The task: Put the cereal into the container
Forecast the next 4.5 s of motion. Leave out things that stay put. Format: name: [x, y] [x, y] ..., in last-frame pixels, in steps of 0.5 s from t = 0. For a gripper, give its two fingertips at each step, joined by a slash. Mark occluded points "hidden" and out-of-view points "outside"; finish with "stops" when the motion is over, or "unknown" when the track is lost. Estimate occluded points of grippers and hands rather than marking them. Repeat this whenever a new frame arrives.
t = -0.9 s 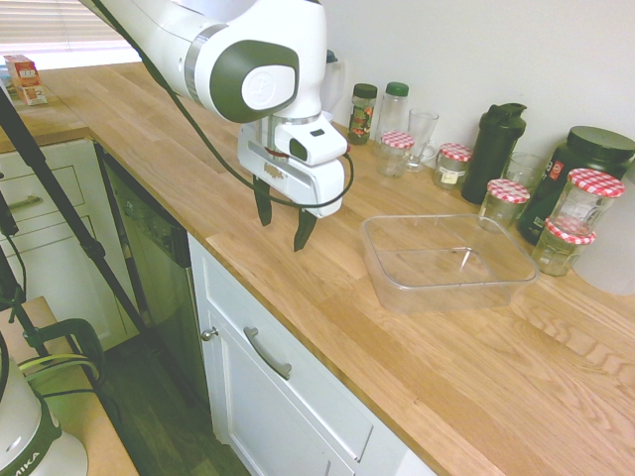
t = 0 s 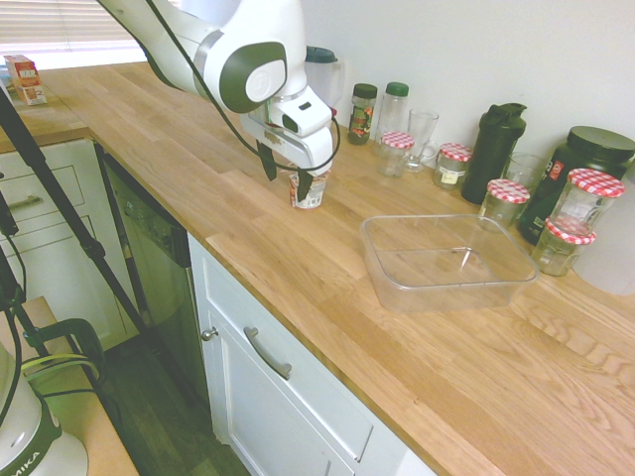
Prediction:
small cereal cup: [308, 185] [305, 183] [308, 182] [307, 181] [319, 164] [347, 180] [385, 218] [422, 257] [419, 266] [417, 268]
robot gripper: [272, 180]/[300, 201] [282, 180]/[310, 198] [287, 182]/[317, 198] [291, 182]/[317, 196] [304, 164]/[330, 178] [332, 180]/[358, 195] [370, 216]/[397, 237] [408, 253]/[435, 278] [406, 262]/[431, 288] [399, 261]/[427, 294]

